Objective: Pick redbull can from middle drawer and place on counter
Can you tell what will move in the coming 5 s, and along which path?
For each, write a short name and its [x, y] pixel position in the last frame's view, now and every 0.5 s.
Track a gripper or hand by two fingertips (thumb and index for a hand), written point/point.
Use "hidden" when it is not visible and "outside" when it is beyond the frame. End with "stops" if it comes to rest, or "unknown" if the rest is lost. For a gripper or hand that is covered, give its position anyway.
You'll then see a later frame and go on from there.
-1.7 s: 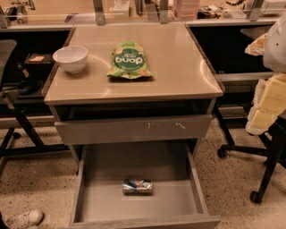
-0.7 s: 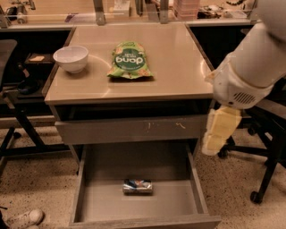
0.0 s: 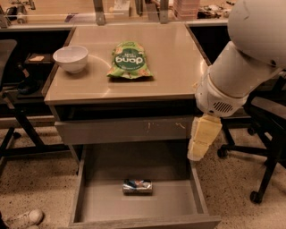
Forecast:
robot gripper with yellow fingers: [194, 158]/[194, 87] [175, 169]/[177, 103] [162, 177]/[165, 118] [150, 184]/[155, 131] [140, 194]/[145, 144] [129, 203]/[136, 157] [126, 207]/[133, 162] [126, 207]/[134, 165] [128, 205]/[136, 168] [130, 207]/[137, 171] [133, 209]/[139, 175]
human hand: outside outside outside outside outside outside outside outside [10, 157]/[6, 168] [16, 154]/[11, 167] [20, 155]/[15, 167]

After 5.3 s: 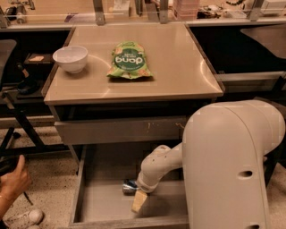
Red Bull can: [138, 187] [138, 187] [136, 189] [136, 191] [142, 189] [148, 187] [161, 177] [162, 174] [167, 166] [175, 153] [184, 140]
robot gripper with yellow fingers: [135, 212]/[140, 178] [136, 212]/[141, 182] [138, 206]/[141, 187] [142, 201]/[145, 190] [148, 200]/[152, 188] [155, 198]/[160, 186] [168, 190]/[173, 177] [169, 187]/[174, 173] [172, 179]/[178, 165] [180, 167]/[186, 151] [187, 154]/[194, 138]
human hand: [22, 156]/[17, 168] [13, 161]/[9, 168] outside outside outside outside outside outside outside outside outside

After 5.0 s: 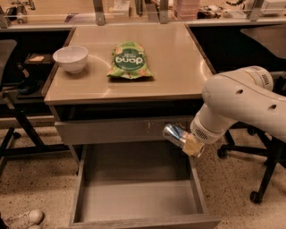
Red Bull can: [184, 140] [191, 119] [199, 98] [193, 79] [188, 60] [178, 63] [174, 68] [173, 72] [173, 72] [174, 73] [175, 72]
robot gripper with yellow fingers: [187, 154]/[194, 138] [194, 133]/[201, 116] [201, 112]/[208, 94] [196, 92]/[203, 76] [190, 73]/[197, 57] [180, 75]/[187, 59] [175, 80]/[182, 64] [174, 83]/[181, 68] [174, 83]/[181, 68] [173, 83]/[182, 68] [171, 84]/[184, 64]

